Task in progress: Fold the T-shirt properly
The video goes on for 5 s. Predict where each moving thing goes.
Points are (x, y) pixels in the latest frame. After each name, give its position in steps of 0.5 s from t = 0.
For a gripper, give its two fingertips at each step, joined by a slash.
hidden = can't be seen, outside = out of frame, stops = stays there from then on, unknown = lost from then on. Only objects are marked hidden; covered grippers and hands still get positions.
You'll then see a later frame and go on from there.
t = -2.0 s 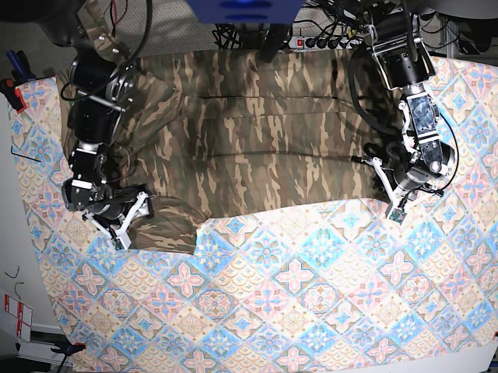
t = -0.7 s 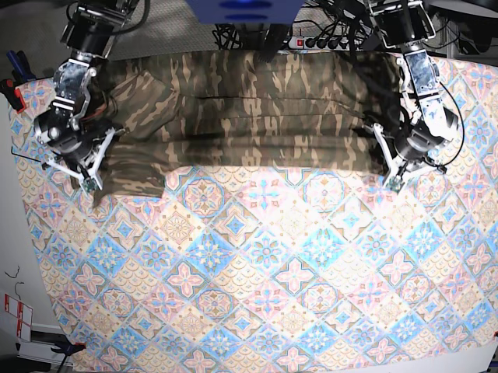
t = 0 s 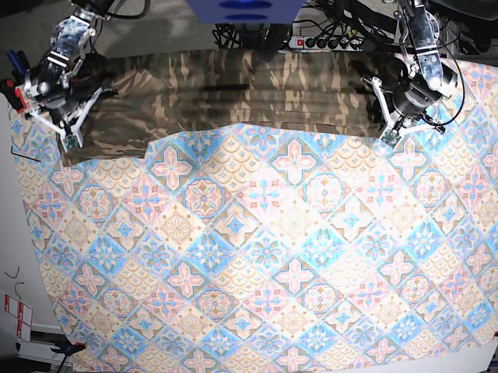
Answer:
robot's left gripper: (396, 121)/(395, 120) (406, 107)/(389, 98) (408, 115)/(388, 106) (429, 133)/(392, 118) (445, 123)/(407, 113) (452, 119)/(413, 110) (427, 109)/(391, 100) (402, 98)/(369, 91) (377, 102)/(371, 101) (375, 106)/(374, 105) (401, 132)/(400, 131)
robot's right gripper: (73, 109)/(71, 109) (86, 88)/(73, 91) (86, 98)/(63, 103) (87, 115)/(58, 121) (62, 126)/(32, 130) (60, 116)/(30, 119) (56, 120)/(26, 124) stops

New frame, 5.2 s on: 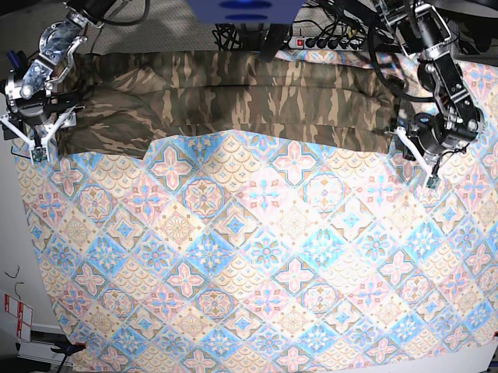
camouflage T-shirt: (226, 101) (226, 101) (226, 100) (226, 100) (226, 100) (226, 101) (226, 102) (224, 101) (217, 97) (208, 96) (221, 116)
robot's left gripper: (407, 151)/(407, 151) (425, 137)/(397, 129) (396, 108)/(373, 103) (405, 103)/(381, 97) (422, 117)/(397, 110) (391, 112)/(368, 107) (366, 125)/(344, 118) (356, 117)/(351, 116) (318, 92)/(317, 91) (345, 104)/(343, 103) (379, 173)/(378, 173)

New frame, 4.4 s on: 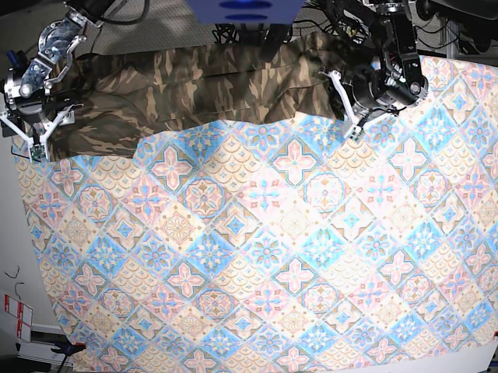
camouflage T-shirt: (205, 92) (218, 112) (215, 120) (187, 111) (171, 108) stops
robot's left gripper: (336, 98)/(335, 97) (375, 153)/(374, 153) (350, 178)/(348, 177) (254, 167)/(253, 166) (198, 134)/(198, 133) (154, 122)/(154, 120) (147, 140)/(140, 114) (246, 157)/(233, 138) (258, 129)/(245, 115) (252, 127)/(239, 112) (252, 127)/(239, 112)
robot's right gripper: (56, 119)/(26, 122) (57, 120)/(27, 123) (57, 119)/(27, 123) (58, 119)/(27, 123) (58, 120)/(28, 124) (65, 119)/(35, 122) (65, 119)/(35, 122) (56, 120)/(26, 120) (60, 103)/(23, 98) (74, 89)/(41, 79) (67, 85)/(35, 71)

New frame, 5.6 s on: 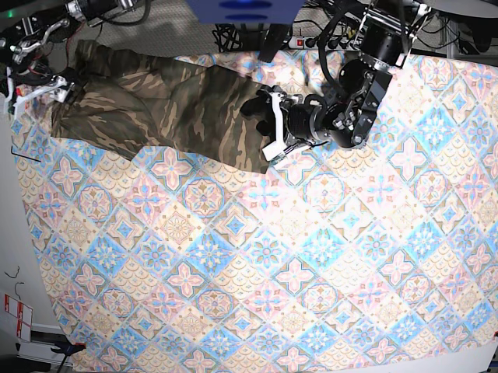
camouflage T-shirt: (170, 109) (170, 109) (170, 109) (171, 111) (171, 119) (162, 131) (181, 136) (203, 134) (208, 131) stops
robot's left gripper: (251, 122)/(239, 106) (251, 122)/(239, 106) (251, 122)/(239, 106) (253, 122)/(241, 106) (239, 123)/(226, 107) (211, 128)/(198, 113) (243, 130)/(231, 115) (258, 130)/(246, 116) (310, 144)/(295, 133) (306, 142)/(290, 127) (258, 106)/(256, 104)
robot's right gripper: (72, 87)/(43, 72) (100, 84)/(75, 69) (95, 81)/(68, 69) (108, 95)/(93, 92) (94, 108)/(91, 108) (79, 149)/(76, 149) (143, 156)/(140, 158) (206, 145)/(203, 150) (237, 120)/(236, 126) (211, 154)/(204, 167) (125, 159)/(113, 167)

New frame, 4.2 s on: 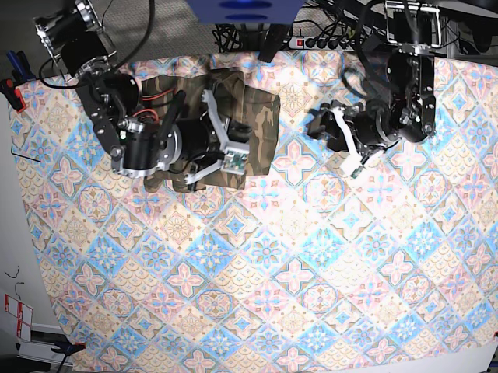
camouflage T-shirt: (209, 130) (209, 130) (209, 130) (208, 130) (201, 132) (180, 141) (160, 149) (155, 158) stops
robot's left gripper: (326, 140)/(309, 128) (271, 124)/(258, 107) (251, 91)/(251, 90) (263, 86)/(263, 85) (249, 100)/(249, 99) (246, 152)/(246, 151) (191, 163)/(191, 162) (183, 211)/(176, 204) (177, 183)/(177, 183) (205, 178)/(205, 177) (217, 136)/(217, 135)
robot's right gripper: (237, 126)/(235, 132) (164, 159)/(147, 177) (109, 155)/(106, 157) (74, 124)/(72, 124) (74, 120)/(72, 120) (75, 108)/(73, 109) (76, 105)/(74, 106) (68, 81)/(66, 82) (76, 81)/(74, 82) (76, 87)/(74, 87) (75, 90)/(73, 91)

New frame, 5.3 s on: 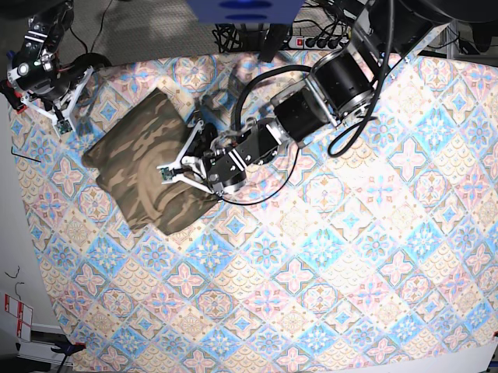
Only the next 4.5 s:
camouflage T-shirt: (153, 162) (137, 176) (134, 179) stops
robot's left gripper: (199, 145)/(198, 144) (203, 195)/(201, 191) (232, 195)/(231, 195) (283, 160)/(282, 160) (318, 99)/(317, 98) (325, 53)/(324, 53) (341, 8)/(340, 8) outside outside (324, 25)/(324, 25)
robot's right gripper: (75, 90)/(73, 91) (75, 88)/(73, 89) (61, 87)/(59, 87) (62, 87)/(60, 88) (72, 61)/(70, 62) (83, 38)/(81, 39) (117, 4)/(116, 4) outside outside (199, 2)/(197, 2)

